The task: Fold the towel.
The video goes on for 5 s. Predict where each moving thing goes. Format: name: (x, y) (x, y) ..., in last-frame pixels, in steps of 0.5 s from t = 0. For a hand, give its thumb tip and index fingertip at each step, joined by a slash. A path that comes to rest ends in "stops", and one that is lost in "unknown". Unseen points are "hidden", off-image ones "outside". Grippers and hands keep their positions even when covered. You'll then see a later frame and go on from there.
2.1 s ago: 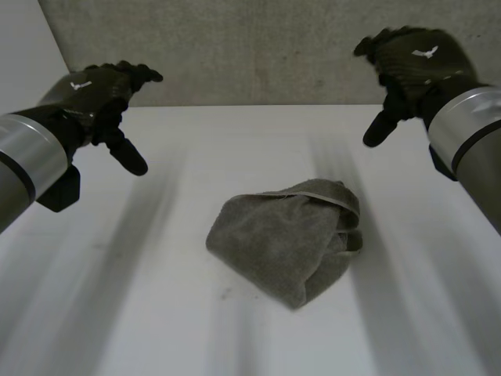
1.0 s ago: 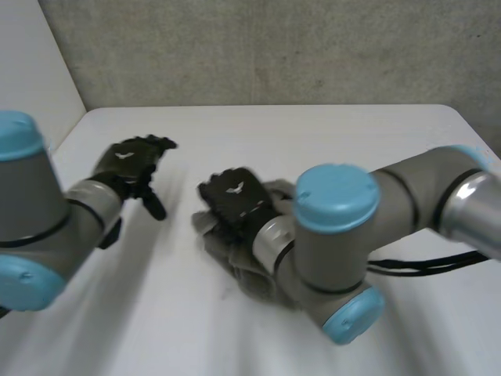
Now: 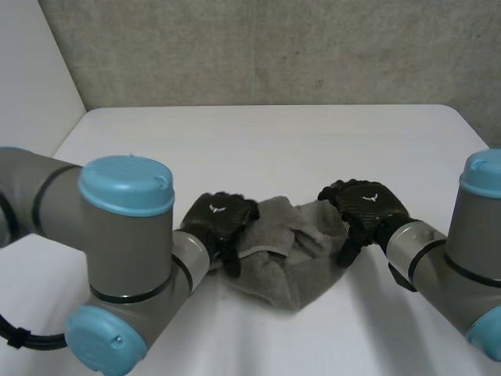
grey towel: (272, 251) (270, 251) (276, 227) (317, 145) (321, 184) (364, 129) (362, 145) (350, 168) (360, 149) (364, 157) (286, 117)
left robot hand: (234, 273)/(256, 217) (215, 275)/(233, 218) (192, 226)/(200, 205) (106, 73)/(116, 45) (181, 195)/(201, 124) (236, 182)/(255, 110) (286, 205)/(296, 192) (149, 74)/(157, 67) (245, 208)/(275, 142) (301, 262)/(307, 247) (164, 92)/(174, 82)
right robot hand: (342, 263)/(320, 197) (305, 257)/(290, 208) (326, 166)/(317, 149) (377, 41)/(369, 23) (386, 155)/(376, 139) (442, 31)/(429, 12) (440, 33)/(427, 12) (411, 56)/(401, 33) (421, 27)/(411, 8) (423, 25)/(411, 6) (389, 41)/(377, 16)

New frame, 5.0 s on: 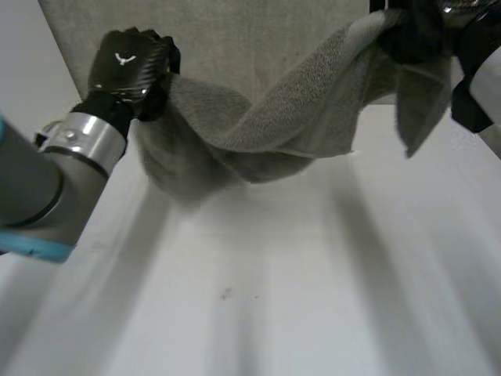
grey towel: (286, 117) (254, 212) (261, 251) (259, 255) (262, 255) (261, 253) (254, 244) (253, 243) (247, 240) (268, 236) (278, 222)
left robot hand: (164, 92)/(174, 82) (210, 230)/(227, 195) (195, 266)/(217, 219) (154, 258)/(174, 217) (162, 252)/(174, 234) (166, 246)/(178, 229) (151, 195)/(163, 182) (144, 197)/(156, 184) (146, 202)/(157, 189) (138, 197)/(150, 185) (139, 196)/(150, 184)
right robot hand: (389, 41)/(377, 16) (361, 166)/(346, 130) (366, 222)/(342, 163) (377, 246)/(346, 171) (377, 302)/(344, 227) (385, 297)/(357, 232) (409, 284)/(393, 250) (388, 289)/(360, 241) (356, 249)/(338, 212) (379, 216)/(367, 197) (383, 204)/(371, 186)

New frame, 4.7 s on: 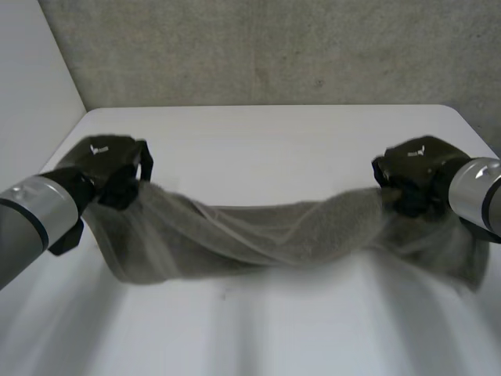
grey towel: (282, 233) (276, 215) (270, 196) (278, 214) (262, 208) (266, 217) (266, 217) (268, 220) (270, 223) (247, 27) (262, 200)
left robot hand: (133, 193)/(145, 181) (143, 197)/(153, 186) (153, 202)/(162, 190) (174, 237)/(186, 224) (153, 168)/(164, 154) (157, 196)/(169, 182) (153, 194)/(166, 179) (162, 228)/(173, 214) (170, 261)/(181, 248) (108, 12)/(117, 0) (149, 227)/(160, 213)
right robot hand: (395, 204)/(382, 186) (375, 204)/(364, 185) (354, 204)/(345, 184) (376, 227)/(349, 174) (312, 268)/(288, 198) (297, 285)/(280, 233) (287, 293)/(279, 249) (324, 272)/(311, 241) (362, 251)/(343, 233) (409, 0)/(398, 0) (325, 241)/(305, 219)

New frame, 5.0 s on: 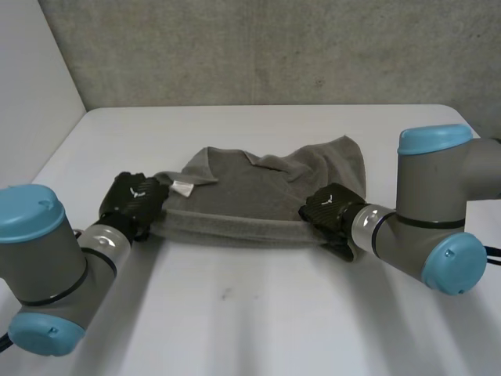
grey towel: (262, 200) (262, 200) (262, 200) (262, 200) (261, 199) (259, 195) (256, 167) (253, 109) (252, 75) (261, 136) (270, 197)
left robot hand: (149, 227)/(160, 213) (146, 224)/(157, 209) (142, 220)/(154, 204) (139, 217)/(151, 200) (137, 215)/(148, 198) (135, 214)/(147, 197) (131, 183)/(141, 166) (117, 101)/(126, 83) (107, 52)/(116, 34) (113, 138)/(123, 120) (119, 223)/(131, 205)
right robot hand: (325, 241)/(305, 219) (335, 247)/(319, 220) (345, 252)/(333, 221) (355, 258)/(348, 222) (352, 261)/(346, 229) (354, 241)/(349, 219) (370, 178)/(363, 163) (395, 83)/(387, 72) (414, 31)/(404, 20) (410, 146)/(397, 120) (406, 261)/(390, 219)

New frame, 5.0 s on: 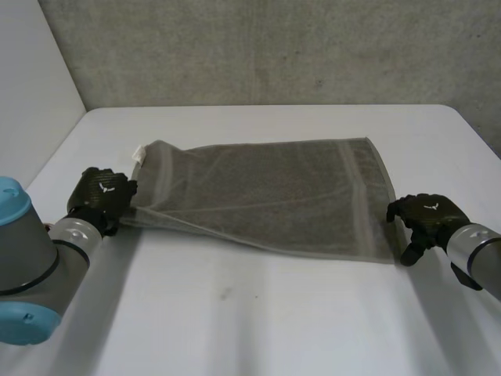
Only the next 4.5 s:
grey towel: (270, 197) (269, 197) (269, 197) (268, 198) (267, 198) (271, 216) (280, 228) (286, 219) (292, 220) (299, 221)
left robot hand: (119, 223)/(131, 205) (120, 225)/(132, 207) (120, 227)/(133, 209) (120, 236)/(132, 218) (119, 251)/(132, 231) (107, 265)/(122, 246) (114, 241)/(129, 222) (148, 196)/(158, 172) (142, 211)/(154, 167) (137, 226)/(150, 162)
right robot hand: (406, 261)/(390, 219) (400, 253)/(386, 222) (394, 245)/(383, 225) (402, 235)/(392, 219) (419, 225)/(409, 209) (442, 249)/(432, 234) (453, 246)/(442, 231) (429, 204)/(418, 188) (446, 218)/(435, 199) (463, 231)/(451, 211)

